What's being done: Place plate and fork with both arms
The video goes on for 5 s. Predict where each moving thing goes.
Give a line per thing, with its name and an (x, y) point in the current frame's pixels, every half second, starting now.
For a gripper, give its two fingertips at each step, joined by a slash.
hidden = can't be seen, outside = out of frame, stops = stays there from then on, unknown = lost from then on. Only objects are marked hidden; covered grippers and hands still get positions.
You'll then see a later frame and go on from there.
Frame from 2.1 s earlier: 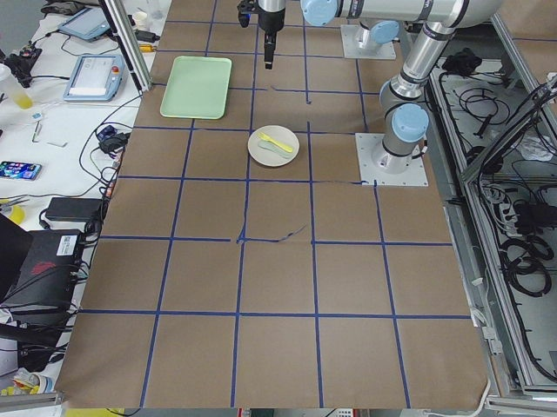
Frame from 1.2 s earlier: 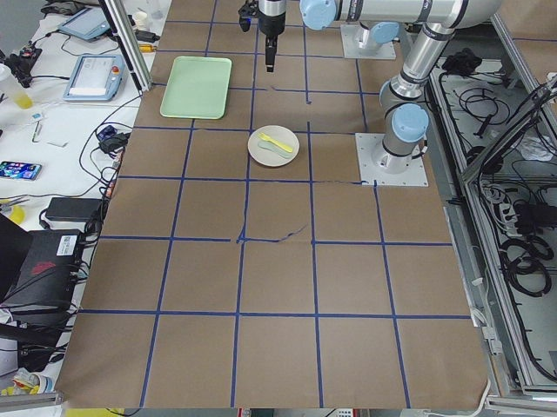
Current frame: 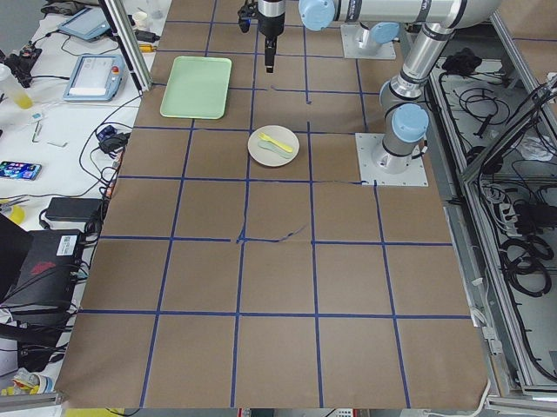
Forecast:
white round plate: (273, 146) (273, 146) (273, 146) (273, 146) (273, 146) (273, 146) (275, 146) (258, 131) (234, 108) (213, 91) (199, 87)
yellow fork: (275, 142) (275, 142) (275, 142) (275, 142) (275, 142) (275, 143) (277, 144) (261, 129) (237, 106) (218, 89) hidden
robot's left gripper: (270, 74)/(271, 55) (269, 75)/(271, 57) (269, 103)/(271, 84) (272, 147)/(276, 127) (276, 165)/(279, 147) (275, 170)/(277, 159) (275, 168)/(275, 167) (263, 152)/(263, 151) (242, 125)/(242, 124) (219, 102)/(219, 101) (202, 99)/(202, 98)

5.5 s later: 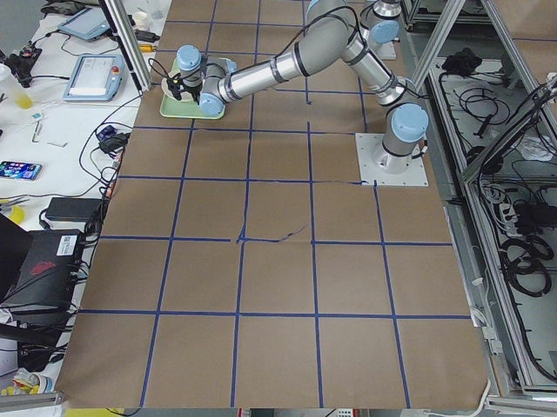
robot's left gripper: (196, 100)/(196, 100) (197, 99)/(196, 98) (201, 101)/(196, 91) (216, 111)/(211, 92) (240, 110)/(238, 93) (255, 83)/(253, 64) (257, 76)/(256, 57) (258, 76)/(256, 57) (260, 79)/(258, 60) stops
robot's right gripper: outside outside outside outside outside outside outside (248, 6)/outside (212, 32)/(216, 19) (199, 63)/(204, 52) (197, 73)/(200, 66)

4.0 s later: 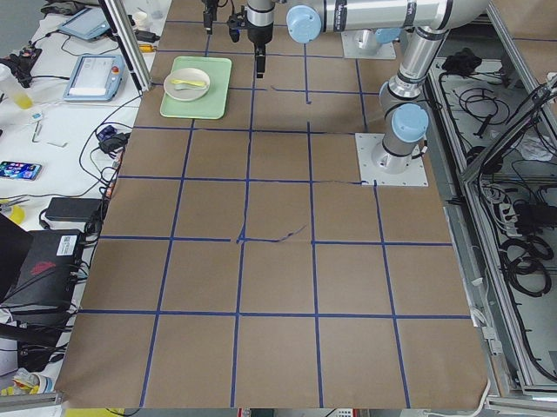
robot's right gripper: (213, 31)/(217, 18) (199, 62)/(204, 51) (197, 72)/(200, 66) (195, 77)/(198, 71) (193, 80)/(196, 75) (193, 82)/(195, 77) (195, 86)/(197, 82) stops

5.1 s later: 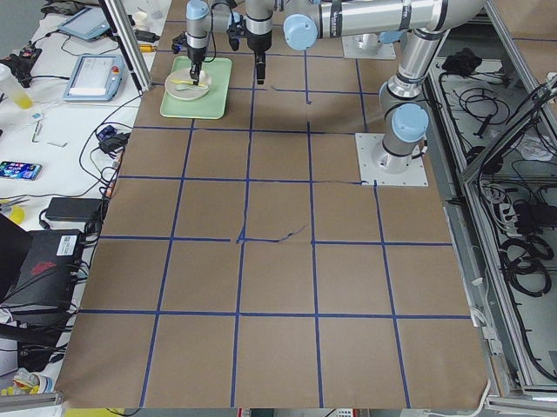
yellow fork: (189, 83) (189, 83) (189, 83) (189, 83) (189, 83) (189, 83) (189, 83) (188, 83) (188, 83) (187, 77) (187, 69)

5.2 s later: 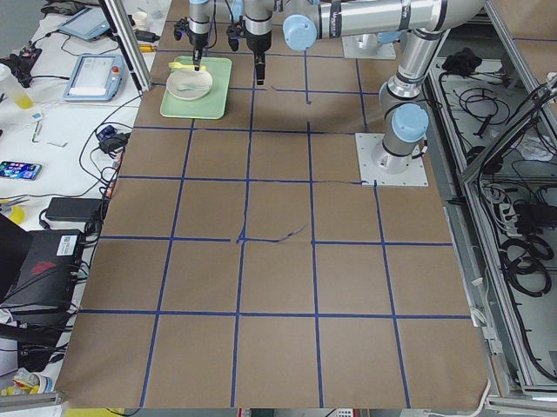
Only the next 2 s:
robot's right gripper: (198, 71)/(198, 69) (199, 64)/(200, 63) (204, 66)/(205, 60) (218, 56)/(219, 44) (238, 27)/(240, 15)

